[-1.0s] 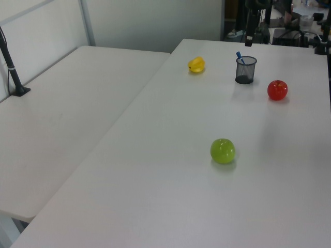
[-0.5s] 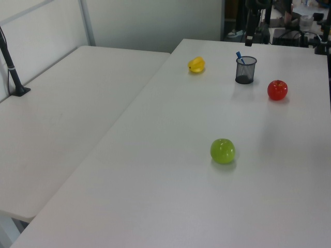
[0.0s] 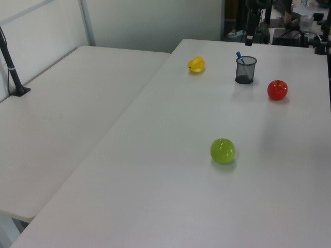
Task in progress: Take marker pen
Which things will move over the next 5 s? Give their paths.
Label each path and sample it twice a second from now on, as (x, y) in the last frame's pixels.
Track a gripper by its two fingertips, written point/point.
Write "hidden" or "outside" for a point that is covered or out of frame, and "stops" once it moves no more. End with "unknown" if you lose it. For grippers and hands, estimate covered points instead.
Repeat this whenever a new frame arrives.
blue and white marker pen: (244, 67) (244, 67) (244, 67) (244, 67) (244, 67) (244, 67) (244, 67) (245, 67) (247, 65) (247, 51) (248, 34)
gripper: (251, 36)/(248, 44) (252, 34)/(249, 41) (253, 17)/(246, 25) (250, 10)/(241, 19) (243, 24)/(235, 31) (238, 40)/(232, 46) (241, 46)/(236, 52) (242, 51)/(237, 57) (240, 53)/(238, 55) (239, 40)/(237, 42) (243, 17)/(240, 18)

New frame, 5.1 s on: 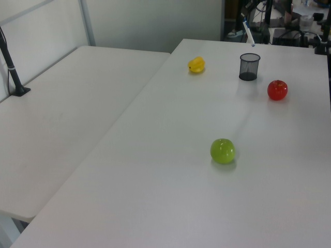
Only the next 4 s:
blue and white marker pen: (248, 33) (241, 52) (234, 82) (228, 109) (218, 121) (213, 128) (211, 131) stops
gripper: (242, 17)/(240, 19) (231, 36)/(230, 37) (222, 69)/(221, 70) (215, 96)/(214, 98) (205, 109)/(204, 110) (200, 110)/(196, 117) (203, 88)/(198, 97) (234, 52)/(226, 58) (249, 41)/(241, 47)

